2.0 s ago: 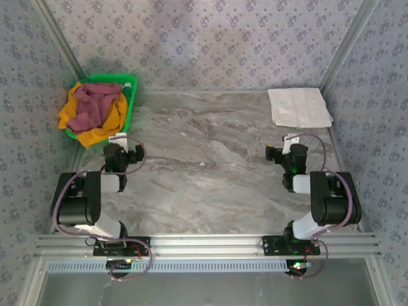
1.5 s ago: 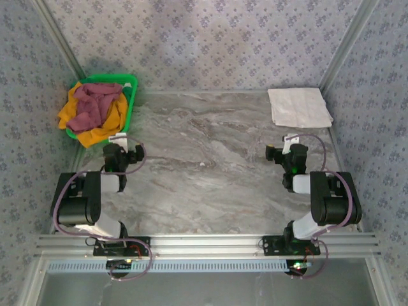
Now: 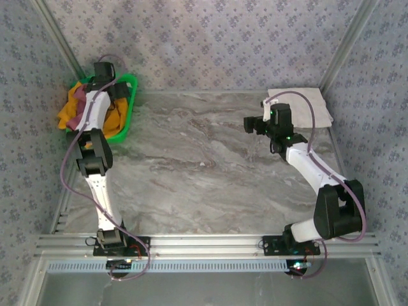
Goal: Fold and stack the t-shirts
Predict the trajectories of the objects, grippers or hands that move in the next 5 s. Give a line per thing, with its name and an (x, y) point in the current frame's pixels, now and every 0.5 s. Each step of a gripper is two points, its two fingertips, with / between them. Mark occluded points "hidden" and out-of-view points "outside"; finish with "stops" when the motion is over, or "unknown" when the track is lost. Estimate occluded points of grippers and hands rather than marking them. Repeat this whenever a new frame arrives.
dusty pink t-shirt: (94, 106) (95, 105) (96, 104) (110, 92) (159, 103) (193, 136) (198, 149) (198, 150) (198, 150) (193, 148) (199, 149)
robot's left gripper: (104, 96)/(122, 91) (85, 111)/(105, 103) (99, 107)/(99, 107) (104, 66)/(104, 66) (151, 52)/(151, 52) (178, 68)/(178, 68) (154, 101)/(167, 100) (176, 160)/(189, 160) (188, 171)/(196, 171) (169, 165)/(169, 165) (158, 152)/(158, 152)
robot's right gripper: (249, 119)/(271, 116) (243, 122)/(266, 119) (240, 122)/(262, 118) (240, 118)/(263, 114) (248, 111)/(272, 108) (251, 115)/(275, 114) (237, 125)/(258, 121) (217, 121)/(231, 120) (212, 127)/(219, 128) (221, 123)/(222, 123) (254, 127)/(254, 127)

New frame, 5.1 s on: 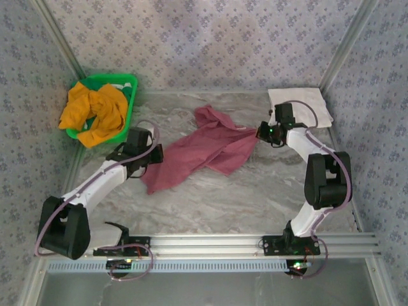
dusty pink t-shirt: (201, 150) (204, 148) (205, 148) (201, 147) (190, 150) (188, 158) (196, 163) (200, 163) (200, 163) (204, 161) (206, 157)
robot's left gripper: (160, 152)/(160, 152) (149, 161)/(161, 159) (152, 186)/(164, 182) (154, 180)/(154, 180) (138, 150)/(138, 150) (135, 137)/(135, 137) (141, 149)/(149, 148) (154, 182)/(165, 180) (154, 201)/(166, 196) (159, 199)/(159, 199) (144, 155)/(144, 155)
robot's right gripper: (258, 134)/(259, 134) (252, 139)/(260, 142) (223, 170)/(234, 168) (225, 170)/(226, 170) (234, 147)/(234, 147) (259, 131)/(259, 130) (260, 133)/(260, 133) (261, 129)/(261, 129) (260, 129)/(260, 129) (261, 129)/(261, 129) (273, 119)/(274, 119)

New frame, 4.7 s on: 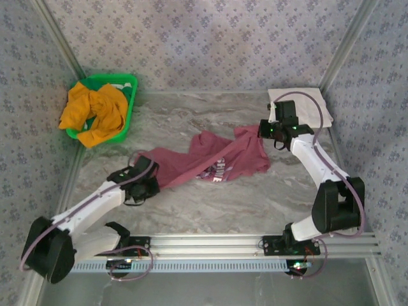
dusty pink t-shirt: (206, 159) (207, 156) (210, 152) (208, 161) (204, 169) (205, 170) (206, 165) (203, 155) (200, 151) stops
robot's left gripper: (152, 191)/(152, 191) (137, 142)/(137, 142) (106, 112)/(106, 112) (120, 96)/(124, 96) (123, 109)/(136, 107) (144, 155)/(152, 152) (152, 144)/(158, 141) (150, 123)/(156, 119) (145, 122)/(153, 117) (151, 144)/(159, 140) (156, 154)/(163, 151)
robot's right gripper: (262, 128)/(262, 128) (288, 117)/(289, 117) (323, 102)/(324, 102) (266, 71)/(271, 71) (254, 82)/(268, 84) (239, 114)/(242, 114) (239, 118)/(240, 118) (245, 111)/(245, 112) (252, 104)/(253, 104) (248, 119)/(249, 119) (253, 136)/(254, 136)

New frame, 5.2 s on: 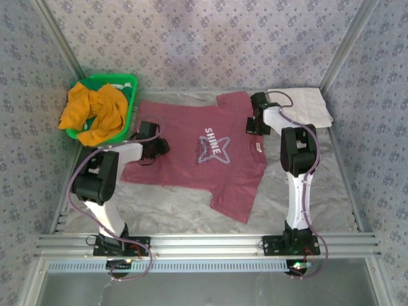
robot's left gripper: (159, 151)/(166, 148) (159, 148)/(166, 144) (124, 162)/(133, 154) (124, 182)/(132, 174) (127, 179)/(127, 179) (131, 175)/(135, 172) (134, 173)/(134, 173) (130, 178)/(130, 178) (127, 183)/(134, 178) (129, 184)/(130, 182) (129, 176)/(129, 176)
robot's right gripper: (255, 133)/(256, 133) (261, 121)/(262, 122) (251, 117)/(258, 118) (230, 150)/(239, 147) (235, 153)/(244, 152) (242, 170)/(251, 170) (242, 175)/(251, 175) (240, 183)/(248, 183) (238, 187)/(247, 186) (237, 186)/(245, 185) (241, 190)/(250, 191)

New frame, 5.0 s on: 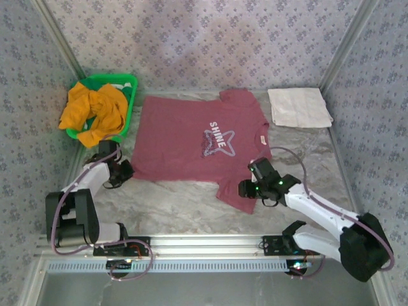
dusty pink t-shirt: (205, 144) (205, 144) (205, 144) (206, 143) (205, 142) (205, 140) (203, 137) stops
robot's left gripper: (129, 176)/(129, 176) (129, 176)/(129, 176) (129, 176)/(129, 176) (128, 175)/(128, 175) (128, 181)/(128, 181) (126, 163)/(126, 163) (127, 152)/(127, 152) (128, 148)/(128, 148) (131, 138)/(134, 136) (127, 143)/(136, 139) (140, 156)/(147, 153)
robot's right gripper: (241, 190)/(250, 190) (248, 203)/(257, 206) (251, 209)/(251, 209) (262, 198)/(262, 199) (268, 194)/(268, 194) (266, 165)/(266, 165) (264, 151)/(265, 151) (262, 142)/(262, 142) (259, 128)/(261, 129) (259, 126)/(264, 128) (240, 150)/(245, 152)

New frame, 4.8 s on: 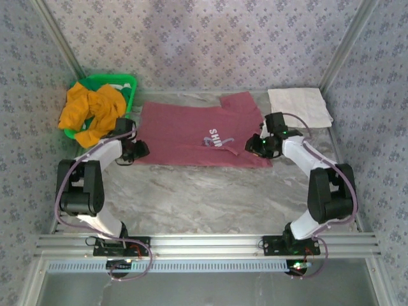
robot's right gripper: (246, 149)/(251, 151) (234, 150)/(240, 153) (234, 150)/(236, 151) (234, 138)/(234, 138) (232, 124)/(232, 124) (235, 132)/(240, 134) (232, 148)/(240, 153) (231, 150)/(235, 154) (234, 146)/(235, 147) (235, 134)/(235, 134) (231, 121)/(231, 121)

